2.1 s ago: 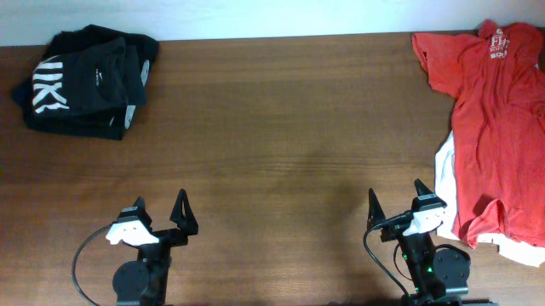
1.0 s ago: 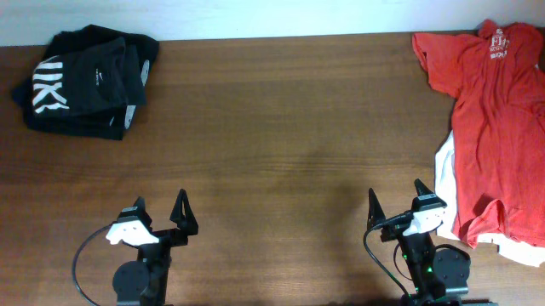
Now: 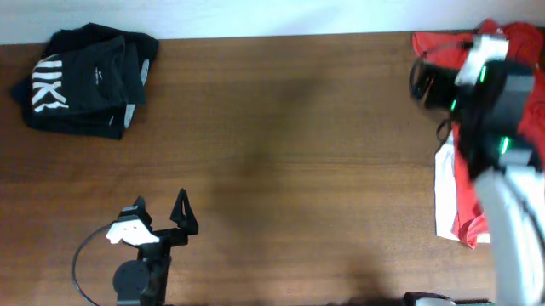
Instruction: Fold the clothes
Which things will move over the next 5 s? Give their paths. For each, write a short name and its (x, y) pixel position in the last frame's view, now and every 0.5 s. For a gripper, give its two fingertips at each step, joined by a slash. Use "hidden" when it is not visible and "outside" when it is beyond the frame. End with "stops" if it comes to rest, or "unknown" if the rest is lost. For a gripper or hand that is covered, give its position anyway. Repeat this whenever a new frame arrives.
red t-shirt: (500, 132) (500, 132) (500, 132) (401, 135) (315, 141) (302, 144) (347, 128) (355, 128) (330, 140) (328, 139) (322, 127)
white t-shirt: (497, 174) (497, 174) (497, 174) (424, 155) (364, 145) (358, 146) (379, 145) (380, 142) (357, 137) (343, 131) (390, 93)
robot's right gripper: (424, 62)/(473, 69) (419, 74)/(457, 74) (432, 83)/(439, 82) (284, 46)/(284, 46) (274, 54)/(313, 39) (367, 101)/(398, 104) (411, 60)/(411, 60) (434, 25)/(434, 25) (285, 73)/(329, 61) (343, 99)/(349, 99) (411, 8)/(411, 8)

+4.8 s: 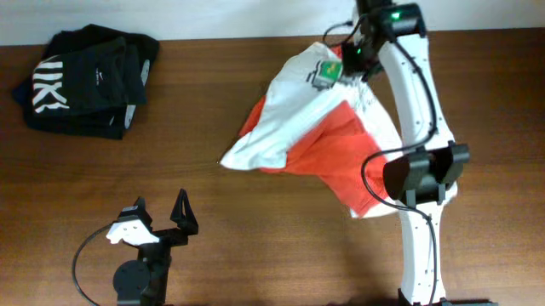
red t-shirt: (329, 137) (315, 116) (315, 116) (315, 116) (320, 122) (332, 163) (334, 201) (302, 187) (273, 182) (245, 184) (234, 184)
white t-shirt: (345, 128) (444, 74) (483, 146) (506, 189) stops
robot's left gripper: (142, 198)/(182, 192) (142, 198)/(182, 192) (142, 198)/(182, 192) (163, 195)/(202, 197) (178, 197)/(214, 203) (240, 165)/(271, 178) (231, 176)/(258, 183) (235, 180)/(235, 180) (113, 177)/(113, 177) (116, 182)/(116, 182) (116, 181)/(116, 181)
robot's right gripper: (357, 68)/(357, 68) outside (377, 56)/(419, 65) (341, 87)/(370, 84) (360, 78)/(360, 78) (449, 92)/(449, 92) (414, 97)/(415, 97) (414, 97)/(415, 97) (327, 132)/(369, 127) (316, 210)/(343, 205) (311, 237)/(325, 237)

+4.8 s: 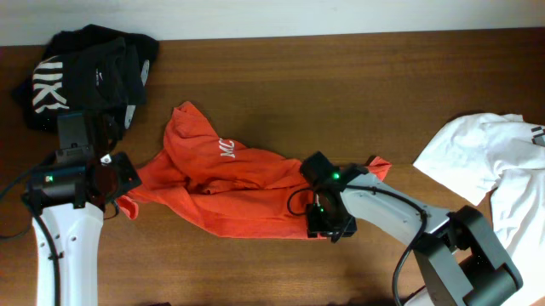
red t-shirt: (233, 185) (234, 181) (246, 171) (272, 130) (308, 58) (306, 108) (295, 131) (285, 154) (277, 171) (276, 171) (263, 172)
robot's left gripper: (116, 181)/(116, 181) (114, 185)/(114, 185) (38, 199)/(38, 199) (136, 16)/(136, 16) (164, 45)/(164, 45) (160, 34)/(160, 34) outside (132, 139)/(133, 139) (129, 176)/(167, 166) (179, 147)/(203, 148) (169, 152)/(169, 152)
robot's right gripper: (311, 234)/(331, 233) (336, 209)/(336, 209) (445, 129)/(445, 129) (366, 33)/(366, 33) (456, 55)/(456, 55) (438, 35)/(439, 35) (477, 32)/(477, 32) (452, 134)/(452, 134) (434, 149)/(488, 162) (415, 150)/(464, 163) (415, 150)/(464, 163)

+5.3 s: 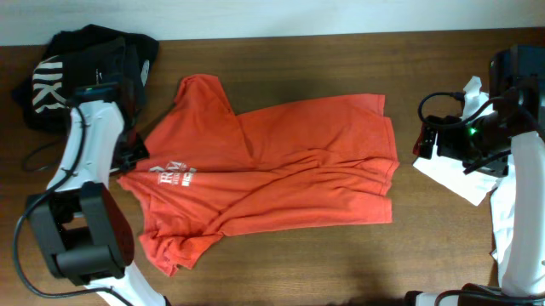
red t-shirt: (255, 173) (252, 173) (251, 173) (259, 175) (270, 179) (283, 181) (295, 181) (295, 182) (294, 179) (292, 170) (289, 165)
robot's left gripper: (123, 172)/(123, 172) (99, 179)/(141, 159) (159, 229)/(203, 218) (165, 234)/(208, 222) (165, 233)/(208, 221) (182, 263)/(224, 251) (198, 266)/(238, 254) (201, 280)/(227, 269) (205, 265)/(205, 265) (181, 227)/(181, 227) (170, 197)/(174, 195)
robot's right gripper: (415, 150)/(464, 164) (406, 157)/(453, 170) (385, 183)/(426, 198) (374, 208)/(395, 220) (393, 227)/(393, 227) (460, 196)/(461, 196) (480, 190)/(481, 191) (479, 190)/(480, 191) (484, 190)/(485, 190) (466, 167)/(466, 168) (444, 155)/(449, 158)

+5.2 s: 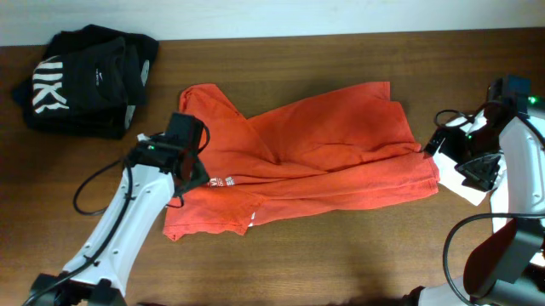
red t-shirt: (288, 162) (286, 163) (252, 173) (256, 183) (257, 185) (257, 185) (259, 184) (260, 184) (260, 184) (274, 177) (272, 202)
robot's left gripper: (151, 195)/(190, 177) (200, 217)/(206, 214) (151, 226)/(155, 223) (152, 239)/(152, 239) (123, 150)/(164, 135) (151, 117)/(178, 114) (167, 110)/(168, 110) (168, 120)/(168, 120) (164, 122)/(164, 122) (158, 139)/(158, 139) (148, 199)/(148, 199)
robot's right gripper: (425, 158)/(461, 182) (397, 187)/(402, 189) (373, 203)/(373, 203) (393, 224)/(393, 225) (412, 167)/(448, 186) (372, 171)/(414, 182) (373, 140)/(413, 148) (349, 115)/(379, 117) (358, 116)/(374, 117) (398, 100)/(398, 100) (420, 144)/(421, 144)

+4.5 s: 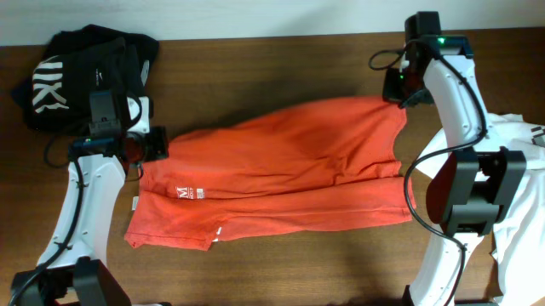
red t-shirt: (274, 177) (272, 202) (271, 206) (271, 207) (271, 207) (283, 203) (287, 201) (257, 204) (254, 205) stops
robot's left gripper: (158, 139)/(158, 139) (148, 199)/(148, 199) (143, 229)/(161, 221) (156, 205)/(186, 197) (172, 204)/(209, 198) (172, 201)/(209, 195) (173, 197)/(210, 190) (174, 197)/(210, 190) (174, 197)/(210, 190) (174, 198)/(210, 190) (152, 200)/(191, 189)
robot's right gripper: (398, 100)/(398, 100) (420, 144)/(421, 144) (409, 179)/(430, 183) (394, 161)/(434, 170) (390, 167)/(419, 180) (385, 185)/(389, 187) (406, 172)/(406, 172) (311, 177)/(312, 177) (277, 181)/(316, 182) (266, 207)/(267, 207) (324, 155)/(367, 157)

